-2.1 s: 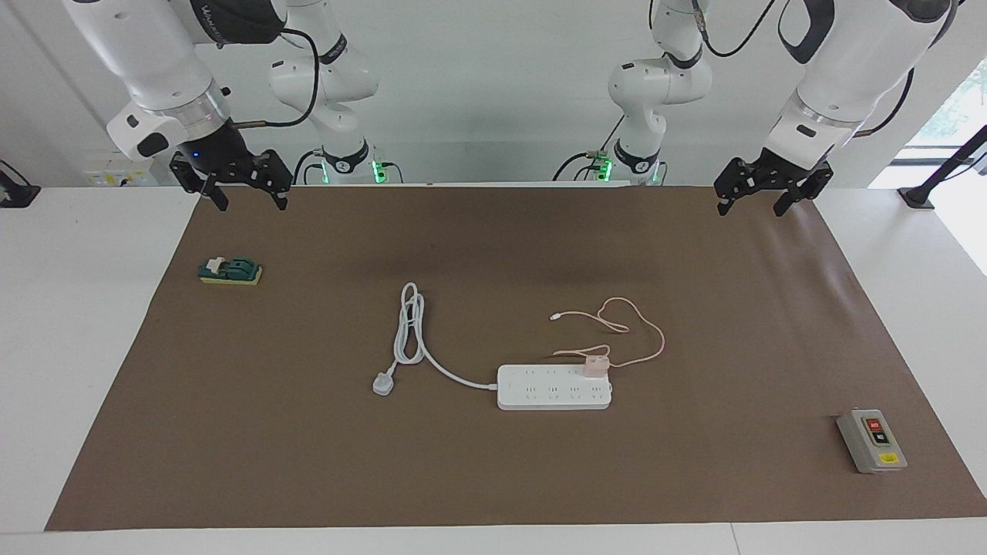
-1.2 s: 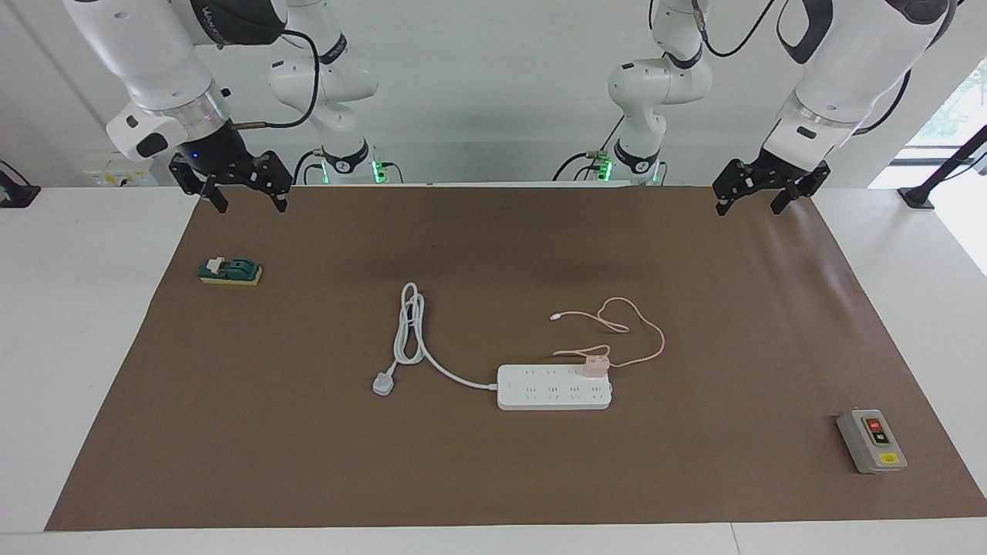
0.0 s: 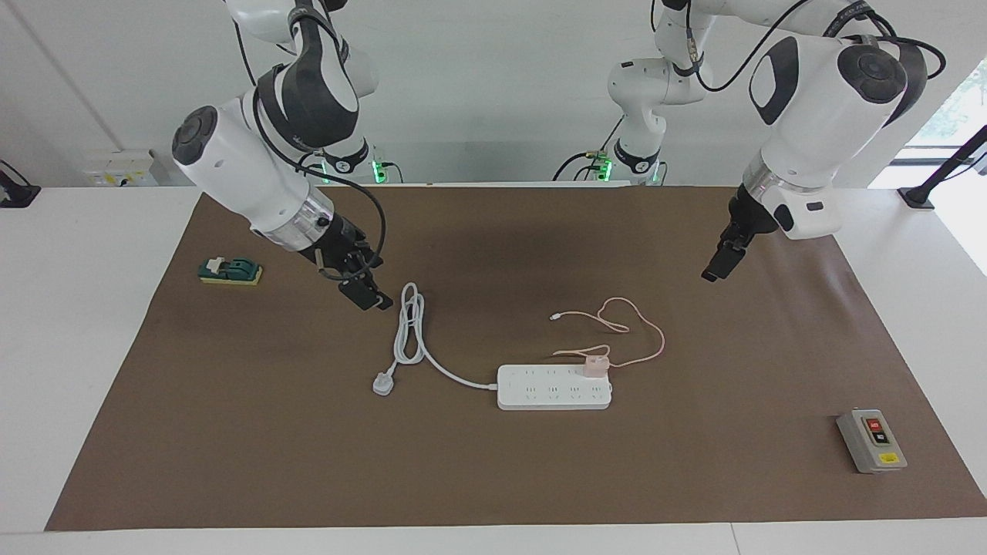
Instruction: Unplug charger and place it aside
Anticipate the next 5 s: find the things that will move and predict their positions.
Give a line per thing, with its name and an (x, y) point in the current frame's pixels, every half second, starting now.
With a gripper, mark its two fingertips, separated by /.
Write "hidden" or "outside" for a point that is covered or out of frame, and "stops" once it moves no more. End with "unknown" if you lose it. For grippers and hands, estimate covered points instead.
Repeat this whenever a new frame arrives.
robot's left gripper: (710, 269)/(729, 235) (689, 313)/(690, 271) (659, 352)/(652, 309) (628, 372)/(621, 328) (616, 383)/(609, 340) (603, 386)/(598, 344) stops
robot's right gripper: (371, 261)/(380, 298) (425, 292)/(429, 333) (446, 307)/(446, 351) (447, 313)/(445, 356) (457, 310)/(457, 353) (473, 311)/(474, 351) (486, 321)/(494, 362) (498, 349)/(507, 391) (507, 353)/(518, 394) stops

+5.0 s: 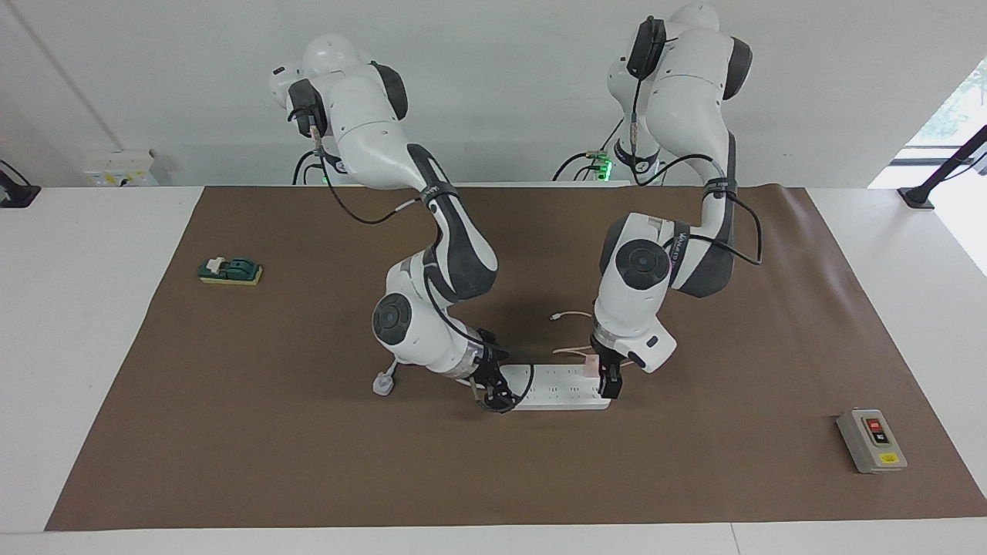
robot's right gripper: (505, 361)/(516, 401) (504, 367)/(514, 403) (504, 367)/(508, 381) (503, 368)/(514, 407) (503, 368)/(514, 409) (504, 368)/(513, 409) (504, 368)/(512, 405) (513, 393)/(515, 407) (514, 391)/(517, 407) (509, 374)/(516, 416) (508, 371)/(514, 414)

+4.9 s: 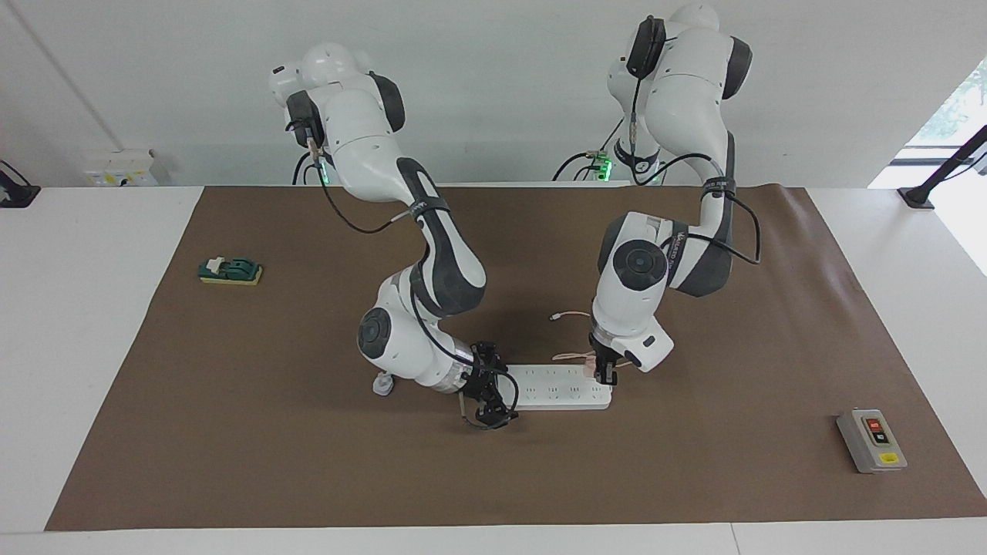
robot's right gripper: (508, 372)/(514, 414) (522, 364)/(528, 407) (533, 360)/(540, 402) (534, 364)/(541, 404) (522, 368)/(529, 408) stops

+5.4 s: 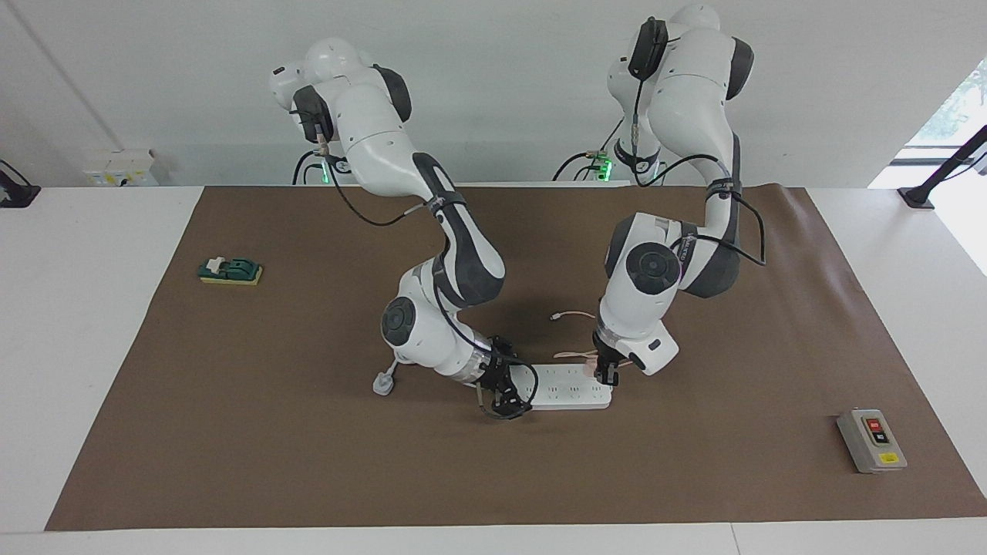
pink charger with cable: (597, 365) (618, 294) (616, 293) (660, 292) (700, 292) (716, 296) (710, 302) (706, 304) (701, 300) (706, 295) (708, 294)
robot's left gripper: (601, 375)/(601, 361) (626, 305)/(625, 291) (621, 303)/(626, 290) (642, 296)/(654, 288) (705, 295)/(719, 291) (711, 299)/(725, 297) (703, 304)/(717, 303) (697, 306)/(711, 305) (704, 302)/(738, 301) (728, 295)/(768, 293) (757, 254)/(798, 247)
robot's right gripper: (522, 369)/(528, 407) (522, 369)/(528, 407) (521, 368)/(528, 409) (524, 365)/(531, 406) (493, 344)/(506, 383) (382, 309)/(414, 339) (308, 257)/(357, 270) (259, 214)/(314, 219) (251, 202)/(307, 206) (256, 203)/(312, 205) (239, 209)/(295, 207)

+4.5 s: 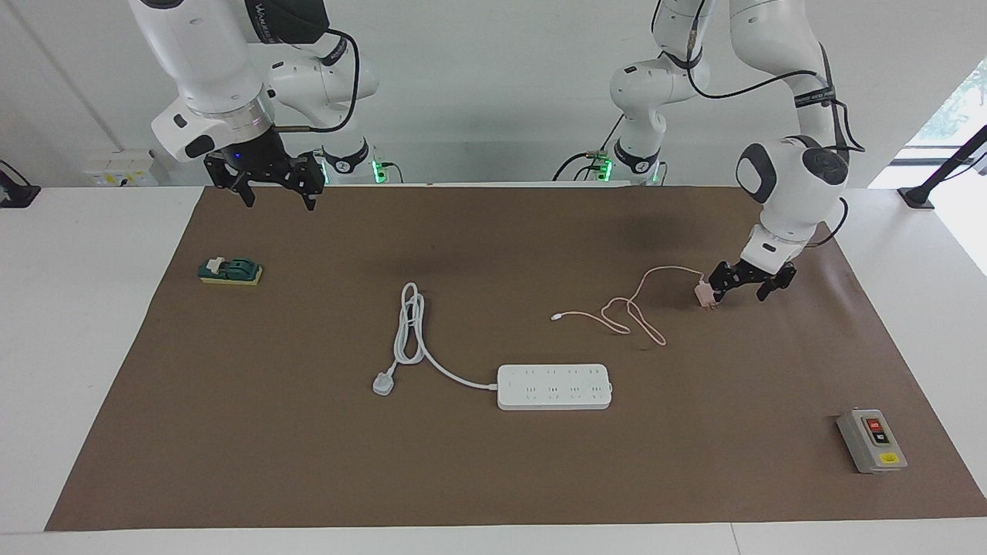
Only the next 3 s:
robot's left gripper: (728, 294)/(769, 292) (757, 253)/(799, 246) (788, 227)/(830, 215) (779, 214)/(824, 203) (744, 206)/(793, 200) (727, 205)/(778, 203) (727, 205)/(778, 203)
robot's right gripper: (256, 203)/(312, 205) (239, 208)/(295, 207) (242, 200)/(298, 198) (229, 203)/(285, 203) stops

